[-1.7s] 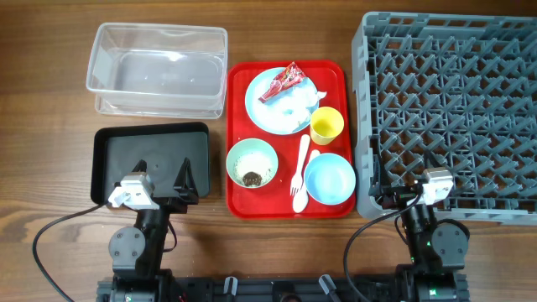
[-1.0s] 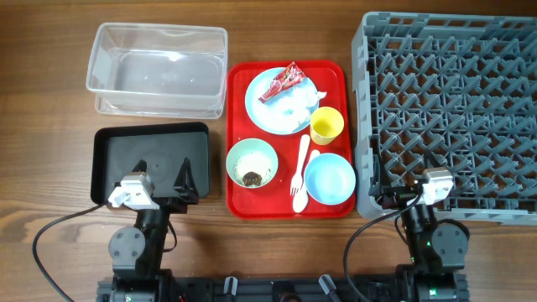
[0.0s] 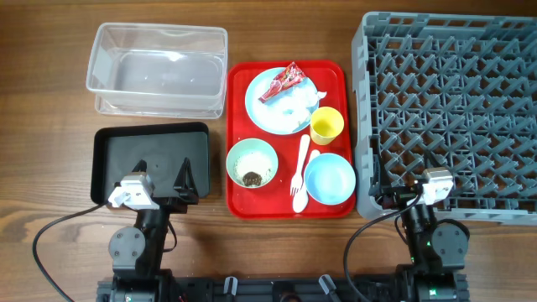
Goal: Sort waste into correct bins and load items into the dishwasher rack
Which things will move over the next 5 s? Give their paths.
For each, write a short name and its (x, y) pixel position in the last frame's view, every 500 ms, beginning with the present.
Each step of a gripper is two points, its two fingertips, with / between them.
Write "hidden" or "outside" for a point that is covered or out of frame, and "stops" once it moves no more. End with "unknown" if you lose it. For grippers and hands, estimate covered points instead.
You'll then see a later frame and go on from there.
large crumpled white napkin: (300, 99) (300, 99) (300, 99) (300, 99) (300, 99) (300, 99) (302, 96) (301, 89) (276, 44) (223, 65) (202, 80)
robot's left gripper: (145, 161)/(186, 159) (145, 162)/(186, 160) (143, 158)/(185, 150) (145, 156)/(188, 146) (159, 119)/(201, 112) (239, 52)/(279, 63) (289, 90)/(320, 104) (302, 104)/(305, 105) (278, 64)/(278, 64) (195, 64)/(205, 64) (229, 49)/(266, 57)
robot's right gripper: (379, 155)/(424, 151) (378, 156)/(422, 153) (383, 142)/(428, 142) (383, 137)/(429, 140) stops

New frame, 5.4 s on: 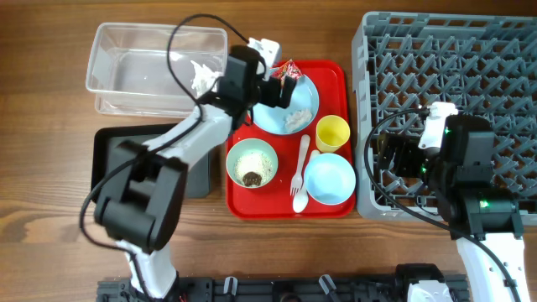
red wrapper: (280, 79) (279, 78) (276, 71) (249, 54) (192, 55) (173, 73) (172, 72) (172, 72) (172, 72) (172, 72) hidden
robot's left gripper: (262, 70)/(296, 83) (260, 86)/(289, 97) (274, 94)/(274, 94) (261, 71)/(261, 71) (174, 67)/(189, 64) (206, 72)/(243, 66) (280, 104)/(311, 118) (290, 115)/(302, 122) (281, 98)/(281, 98) (188, 60)/(199, 61) (191, 80)/(217, 81)

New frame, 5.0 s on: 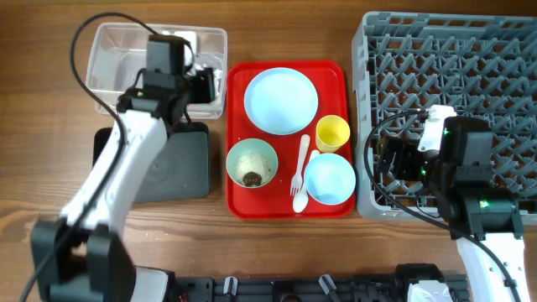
green bowl: (252, 163) (252, 163) (252, 163) (245, 160) (237, 156) (185, 141) (179, 143) (177, 139) (173, 138) (170, 134) (199, 135)
white rice: (253, 167) (253, 167) (253, 167) (247, 164) (238, 161) (182, 146) (163, 169) (163, 173) (164, 173) (164, 170) (164, 168)
brown food scrap: (252, 179) (252, 179) (252, 179) (246, 176) (238, 172) (186, 152) (165, 156) (151, 159) stops
robot's left gripper: (191, 80)/(217, 81) (257, 140)/(285, 142) (278, 165)/(283, 165) (277, 165)/(277, 165) (260, 149)/(260, 149) (201, 128)/(201, 128) (177, 129)/(177, 129) (172, 126)/(172, 126) (159, 126)/(159, 126) (153, 120)/(153, 120) (200, 122)/(200, 122)

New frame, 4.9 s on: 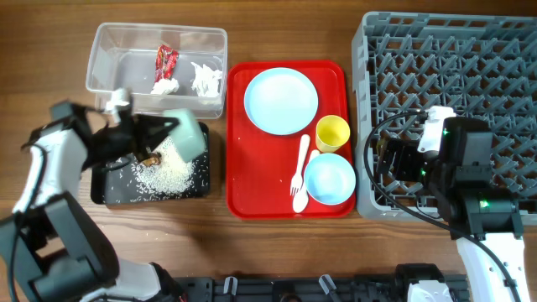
green bowl: (185, 134) (251, 140) (254, 149) stops
yellow cup: (332, 133) (332, 133) (332, 133) (332, 133) (332, 133) (329, 134) (322, 131) (312, 112) (308, 98) (315, 107) (317, 111)
robot's left gripper: (182, 122)/(182, 122) (268, 141)/(268, 141) (278, 157)/(278, 157) (261, 142)/(287, 150) (287, 100)/(315, 108) (309, 125)/(324, 129) (313, 133)/(313, 133) (293, 93)/(293, 93) (299, 108)/(299, 108) (304, 114)/(304, 114) (304, 115)/(305, 115)
robot's right gripper: (379, 144)/(424, 148) (379, 144)/(424, 148) (379, 144)/(424, 148) (379, 144)/(424, 148) (379, 146)/(423, 150) (379, 146)/(423, 150) (379, 146)/(423, 150) (373, 131)/(416, 132) (322, 141)/(339, 120) (322, 130)/(330, 104) (323, 129)/(329, 107)

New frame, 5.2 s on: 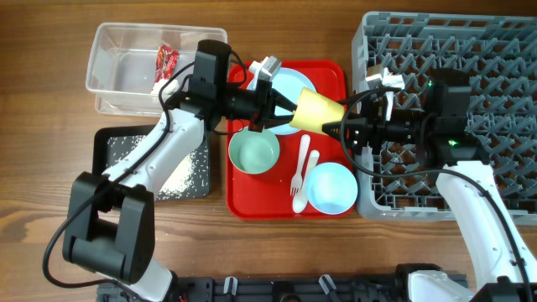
yellow cup: (317, 112) (343, 104) (385, 91) (427, 79) (467, 114) (507, 149) (514, 156) stops
light blue bowl: (331, 188) (331, 188) (331, 188) (331, 188) (331, 188) (331, 188) (331, 188) (331, 188) (331, 188) (330, 185) (307, 144)
robot's left gripper: (305, 116)/(305, 116) (304, 117)/(305, 115) (285, 122)/(296, 115) (238, 116)/(257, 112) (235, 114)/(254, 111) (234, 114)/(254, 111) (233, 116)/(255, 112) (252, 126)/(275, 126) (295, 165)/(317, 171) (306, 176)/(311, 178) (291, 139)/(291, 139)
robot's right gripper: (323, 127)/(329, 107) (323, 126)/(328, 109) (331, 124)/(345, 116) (434, 87)/(463, 93) (527, 125)/outside (514, 144)/(535, 165) (498, 139)/(533, 173) (490, 97)/(526, 129) (425, 89)/(466, 106) stops

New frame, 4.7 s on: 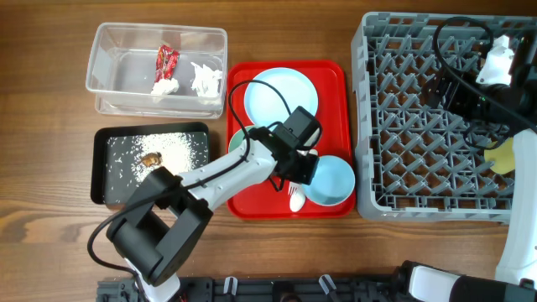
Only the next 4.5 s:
light blue bowl: (328, 180) (293, 120) (278, 97) (274, 98) (274, 98) (274, 98) (275, 100) (348, 27) (482, 2) hidden
robot's left gripper: (307, 173)/(307, 173) (270, 104)/(270, 104) (255, 98)/(259, 98) (239, 116)/(259, 115) (181, 127)/(215, 114) (170, 130)/(202, 112) stops
robot's right gripper: (424, 89)/(466, 106) (423, 89)/(466, 106) (422, 89)/(463, 105) (378, 79)/(420, 84) (296, 92)/(322, 89) (283, 100)/(298, 101) (298, 98)/(299, 98) (386, 22)/(386, 22) outside outside

